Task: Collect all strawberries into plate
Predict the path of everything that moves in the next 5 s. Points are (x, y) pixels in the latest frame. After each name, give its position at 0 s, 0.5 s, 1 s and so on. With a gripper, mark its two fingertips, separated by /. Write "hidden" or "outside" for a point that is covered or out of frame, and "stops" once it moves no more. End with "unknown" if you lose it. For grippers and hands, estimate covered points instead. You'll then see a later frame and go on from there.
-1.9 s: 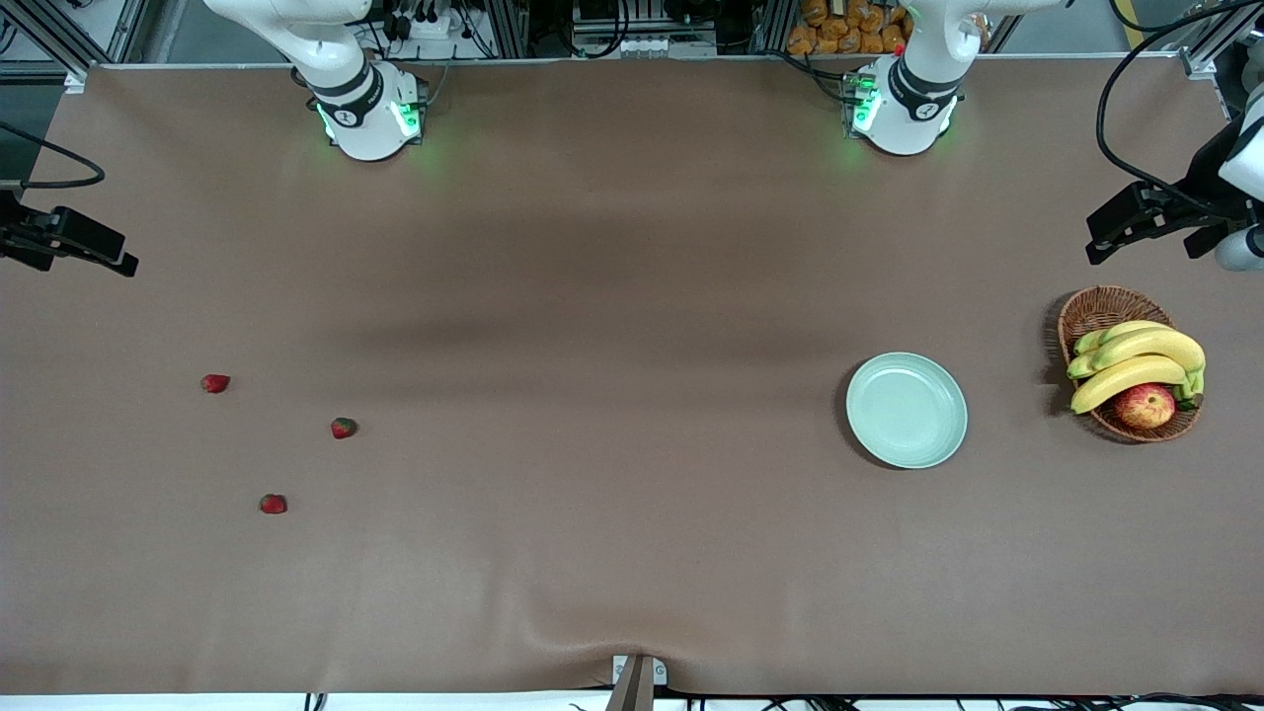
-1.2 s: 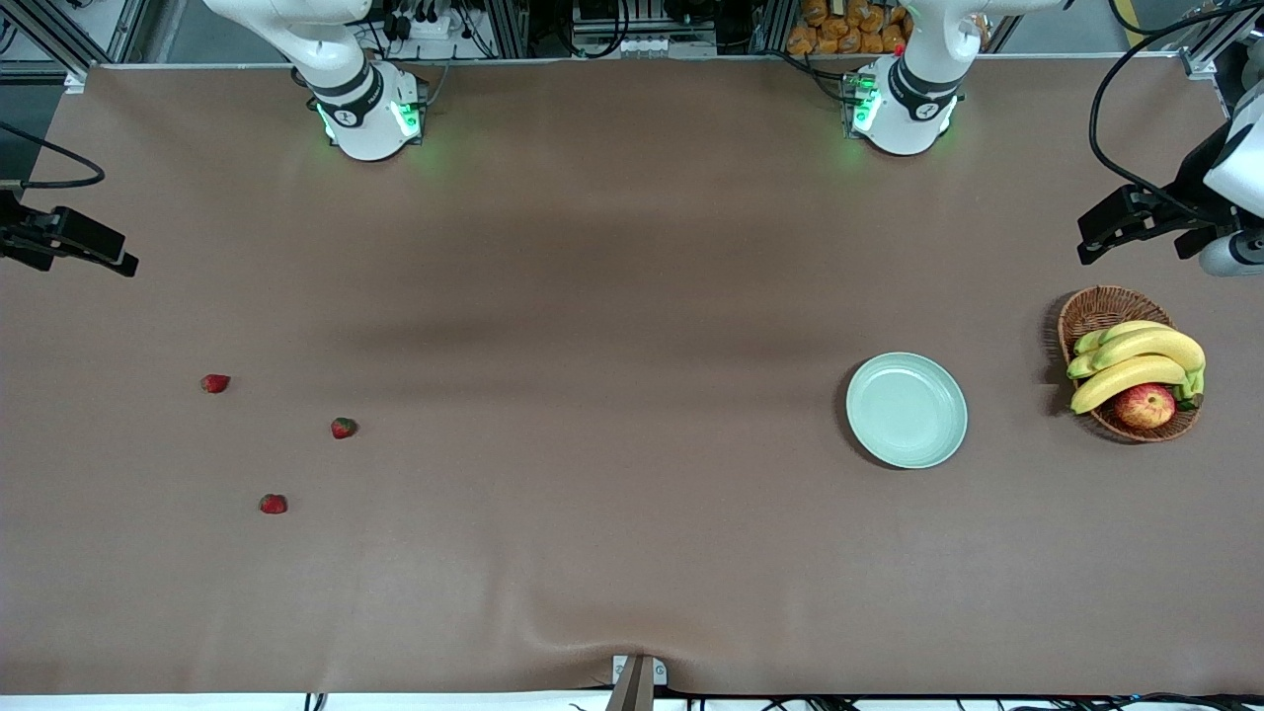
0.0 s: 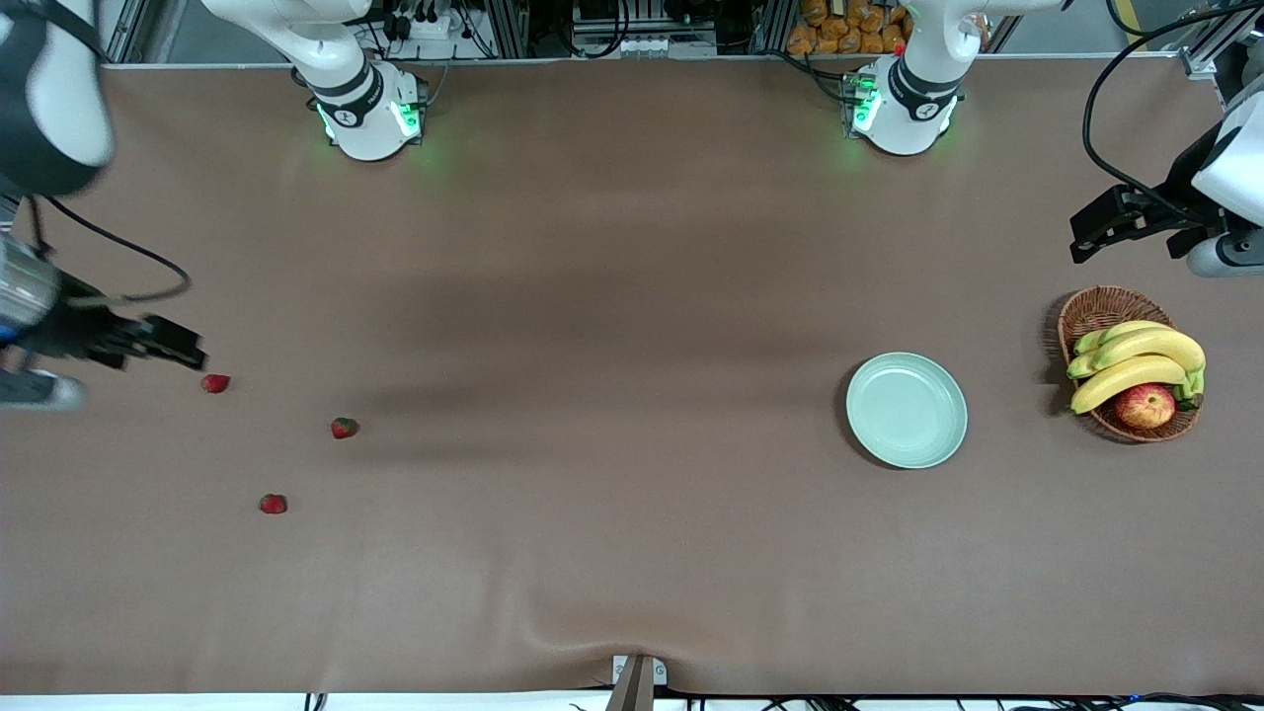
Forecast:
robot's left gripper: (1077, 257)/(1166, 252) (1053, 255)/(1143, 253) (1048, 255)/(1137, 253) (1050, 252)/(1139, 250) (1045, 254)/(1133, 252) (1045, 256)/(1134, 255) (1045, 254)/(1133, 251) (1035, 257)/(1122, 256) stops
robot's right gripper: (127, 361)/(200, 363) (207, 428)/(275, 425) (229, 454)/(292, 454) (246, 456)/(300, 465) (282, 449)/(330, 465) (306, 429)/(349, 448) (322, 419)/(365, 437) (334, 422)/(358, 432) (335, 423)/(351, 429) (386, 413)/(404, 417) (515, 381)/(534, 386)

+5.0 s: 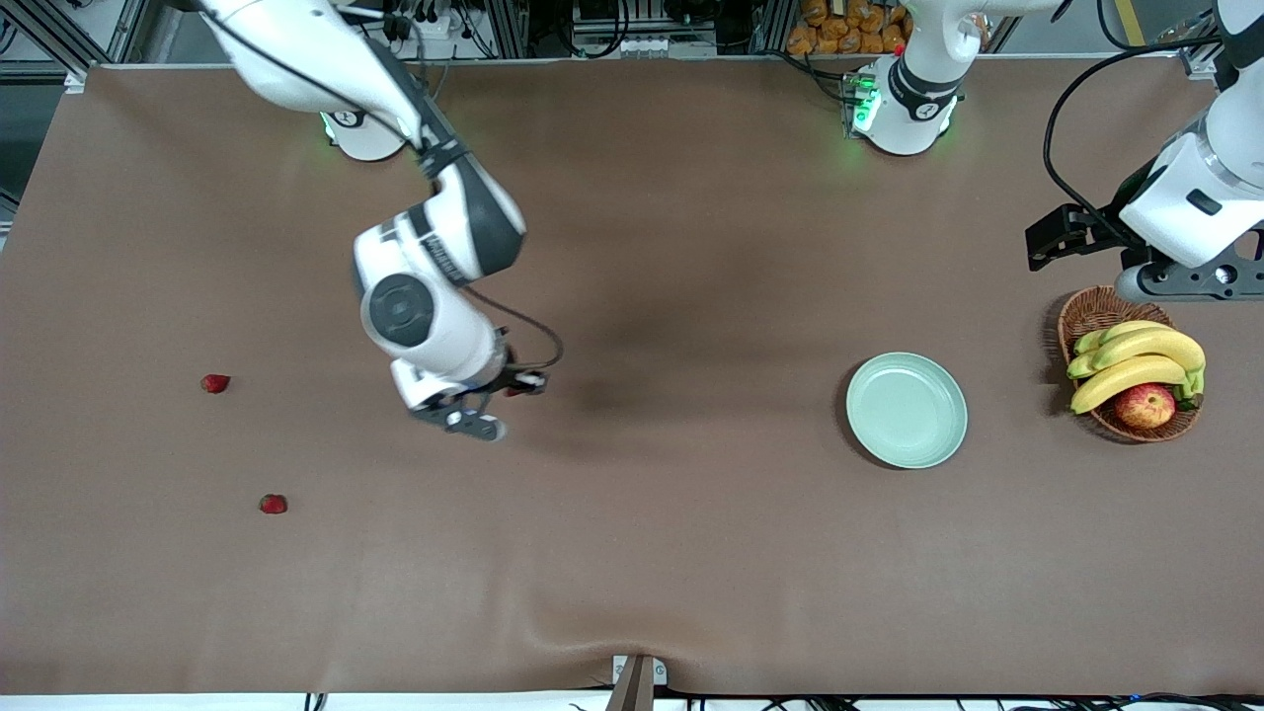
red strawberry: hidden (632, 359) (657, 362) (678, 367) (673, 383) (673, 383) hidden hidden hidden hidden hidden
robot's left gripper: (1034, 265)/(1119, 263) (1030, 267)/(1115, 266) (1009, 284)/(1092, 285) (917, 291)/(993, 296) (800, 321)/(868, 319) (711, 363)/(766, 340) (657, 386)/(693, 349) (657, 390)/(690, 355) (669, 393)/(689, 373) (694, 409)/(705, 395) (817, 390)/(832, 377)
robot's right gripper: (507, 383)/(526, 388) (620, 359)/(637, 366) (691, 334)/(706, 341) (672, 357)/(697, 370) (614, 382)/(662, 406) (451, 418)/(505, 438) (274, 467)/(333, 469) (211, 516)/(272, 494) (199, 539)/(251, 499) (231, 537)/(275, 493) (248, 526)/(289, 483)

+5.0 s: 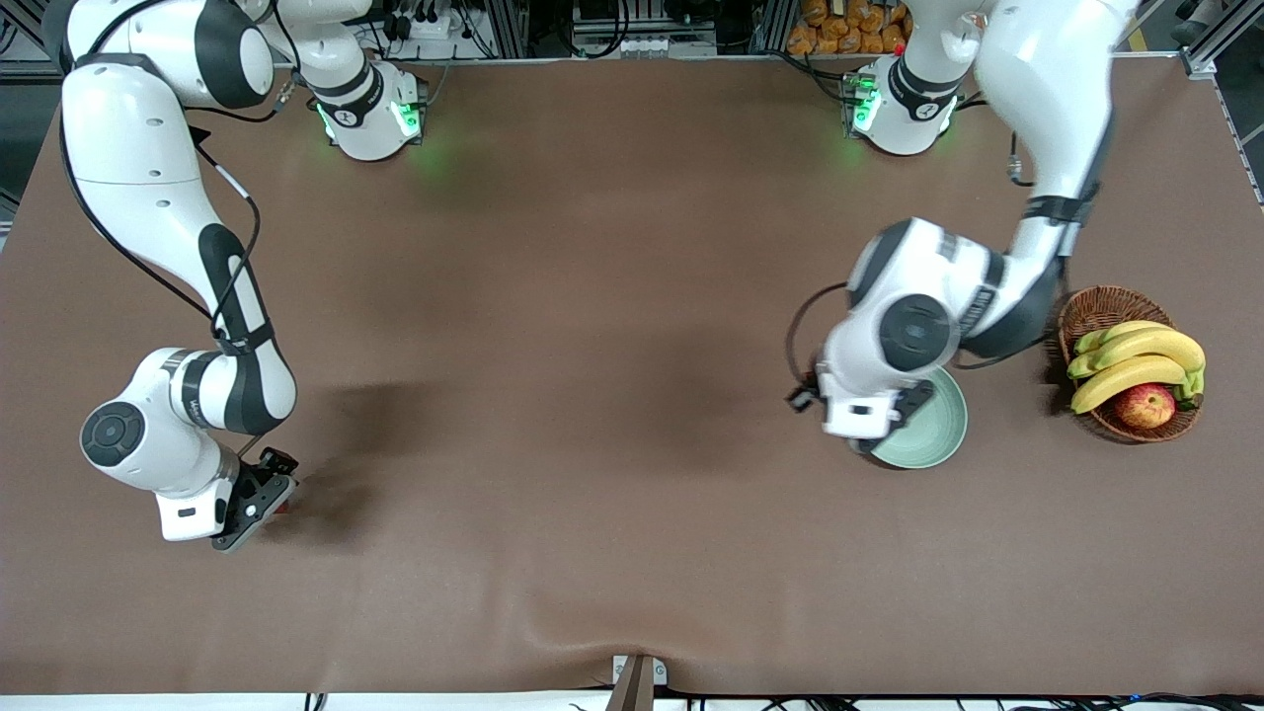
red strawberry: (273, 504) (273, 504) (273, 504) (276, 502) (304, 504) (373, 500) hidden hidden hidden hidden (648, 425)
robot's left gripper: (808, 390)/(823, 377) (908, 393)/(924, 383) (907, 411)/(922, 402) (898, 429)/(938, 406) (904, 413)/(958, 385) (896, 401)/(953, 373) (875, 393)/(934, 368) (868, 389)/(927, 365) (869, 389)/(928, 365) (846, 381)/(904, 357) (809, 381)/(865, 357)
robot's right gripper: (247, 526)/(289, 483) (253, 524)/(295, 482) (253, 522)/(294, 480) (270, 510)/(285, 495) (285, 516)/(299, 501) (367, 510)/(381, 496) (505, 472)/(522, 461) (584, 449)/(601, 442) (641, 431)/(658, 426) (628, 438)/(667, 427) (541, 495)/(599, 488)

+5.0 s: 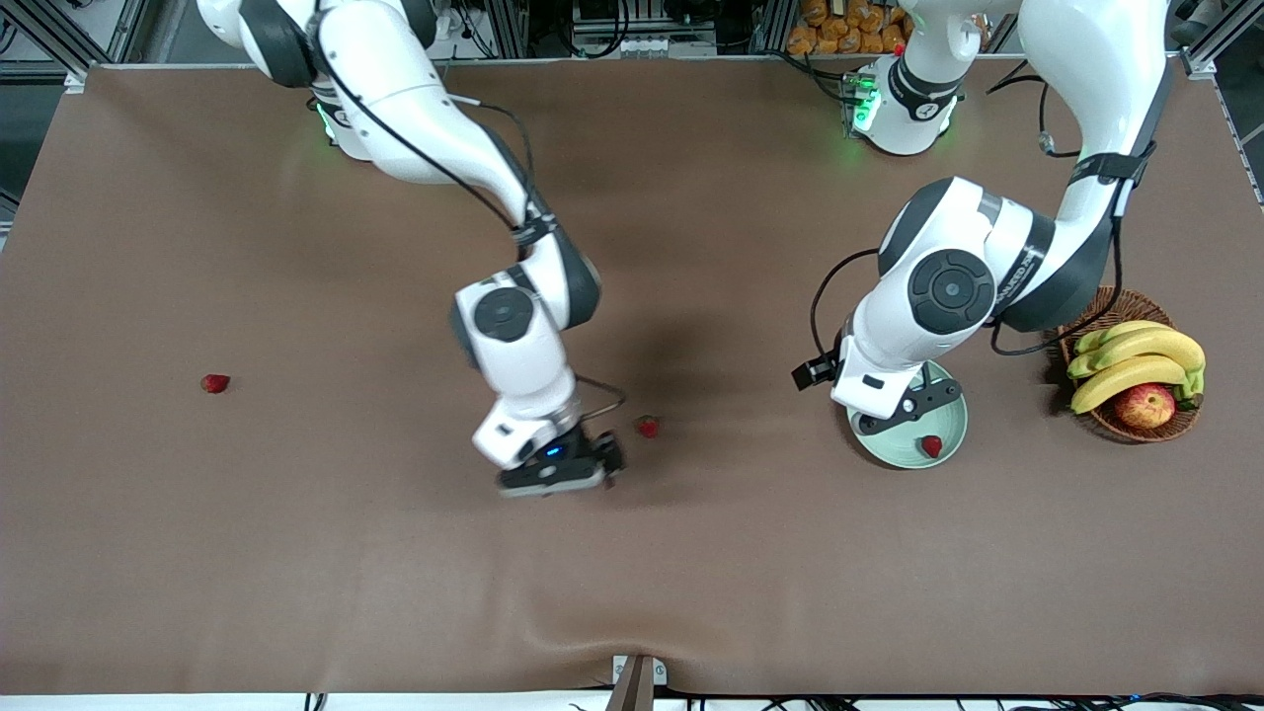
red strawberry: (215, 383) (215, 383) (215, 383) (215, 383) (215, 383) hidden hidden hidden hidden (233, 422) (330, 441)
robot's left gripper: (811, 379)/(867, 355) (773, 396)/(827, 375) (701, 405)/(752, 388) (641, 404)/(692, 390) (631, 414)/(678, 398) (621, 432)/(666, 417) (622, 434)/(662, 420) (630, 431)/(661, 420) (641, 426)/(658, 420) (674, 434)/(691, 427) (808, 430)/(828, 424)
robot's right gripper: (551, 490)/(608, 482) (369, 530)/(434, 525) (252, 492)/(314, 498) (203, 426)/(253, 443) (160, 389)/(205, 411) (188, 368)/(228, 391) (189, 366)/(228, 388) (205, 372)/(225, 382) (211, 377)/(224, 383) (225, 415)/(241, 417) (323, 438)/(339, 436)

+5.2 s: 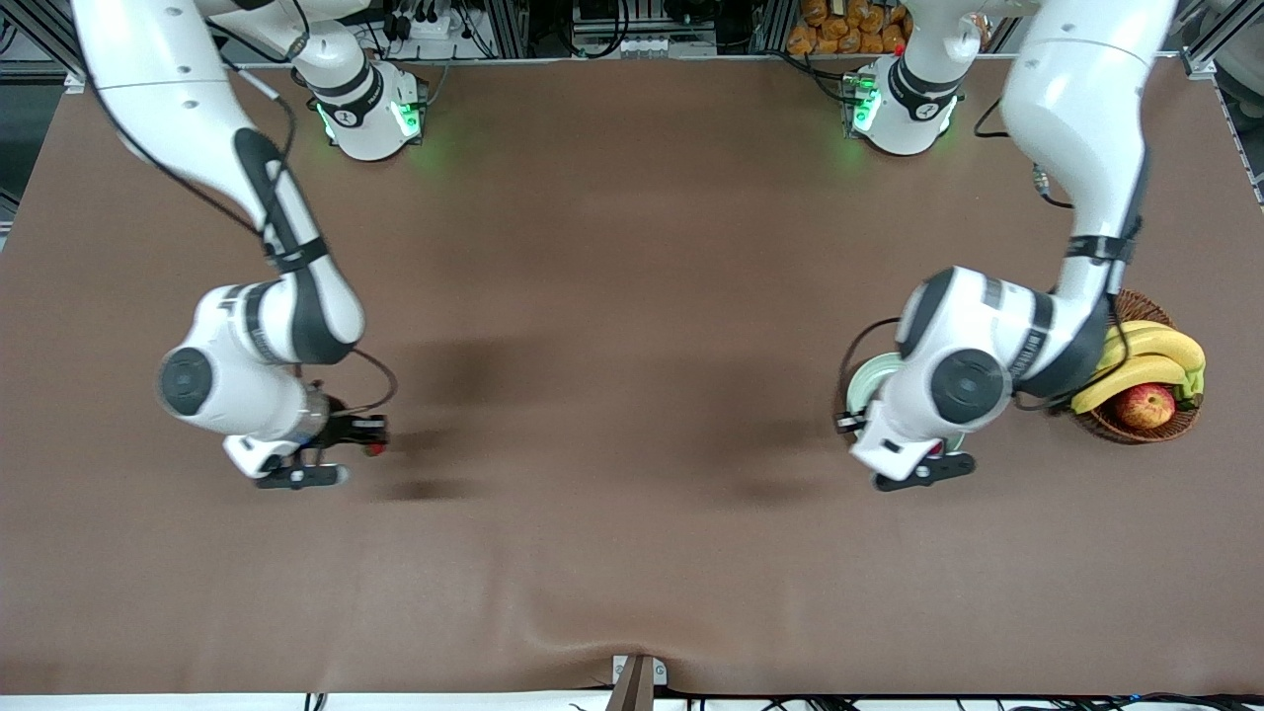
red strawberry: (371, 444) (497, 418) (567, 397) (633, 376) (652, 373) (650, 377) hidden hidden hidden hidden hidden
robot's left gripper: (861, 422)/(881, 418) (908, 409)/(927, 405) (895, 416)/(942, 408) (938, 407)/(1002, 395) (946, 369)/(1020, 357) (919, 352)/(988, 336) (864, 344)/(930, 323) (695, 348)/(755, 334) (626, 360)/(680, 359) (617, 359)/(663, 370) (624, 359)/(665, 373)
robot's right gripper: (368, 438)/(385, 437) (490, 411)/(507, 411) (578, 389)/(594, 392) (637, 367)/(653, 372) (626, 375)/(660, 385) (523, 421)/(575, 435) (377, 444)/(434, 456) (236, 414)/(298, 420) (101, 333)/(176, 334) (102, 287)/(180, 284) (102, 286)/(180, 284)

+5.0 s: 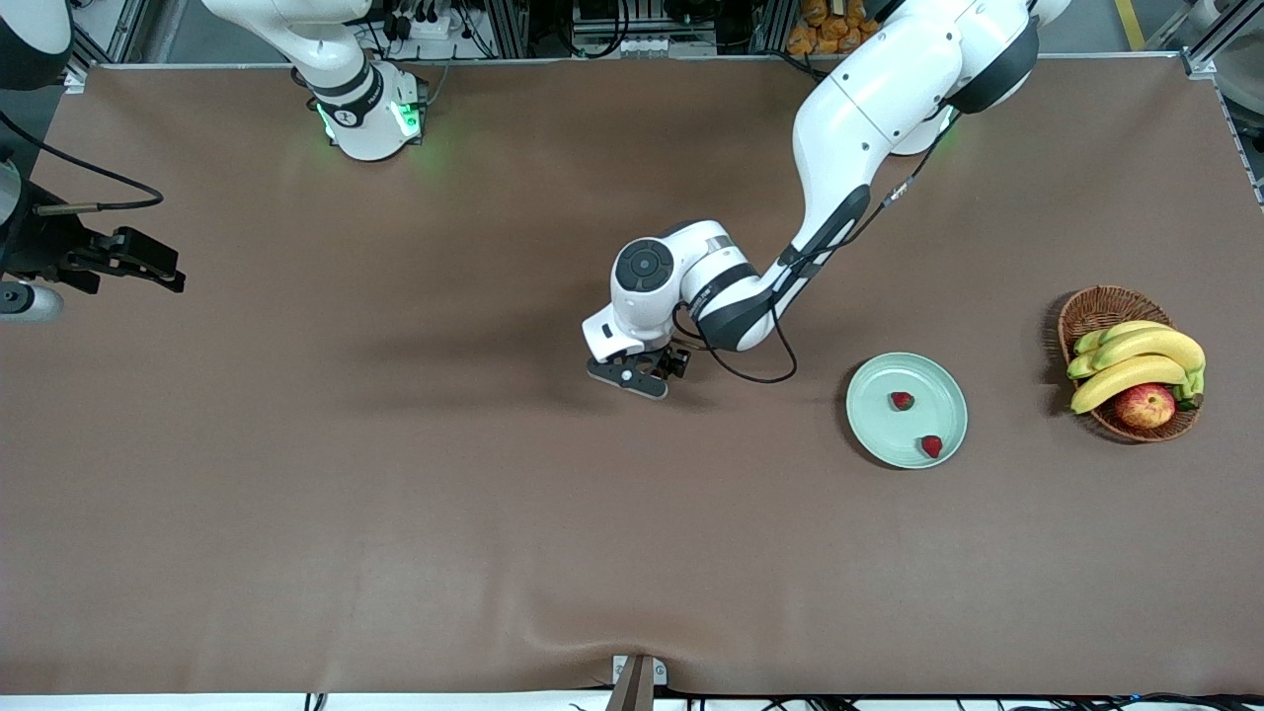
robot's left gripper: (625, 360)/(665, 373) (637, 364)/(657, 371) (651, 382)/(660, 385) (756, 400)/(765, 402) (886, 381)/(896, 382) (919, 386)/(928, 388) (918, 398)/(927, 399) (906, 409)/(938, 415) (925, 408)/(993, 416) (967, 372)/(1045, 373) (983, 328)/(1066, 328)
robot's right gripper: (102, 286)/(180, 285) (99, 283)/(177, 283) (71, 267)/(149, 271) (70, 267)/(146, 271) (55, 265)/(131, 271) (53, 266)/(129, 272) stops

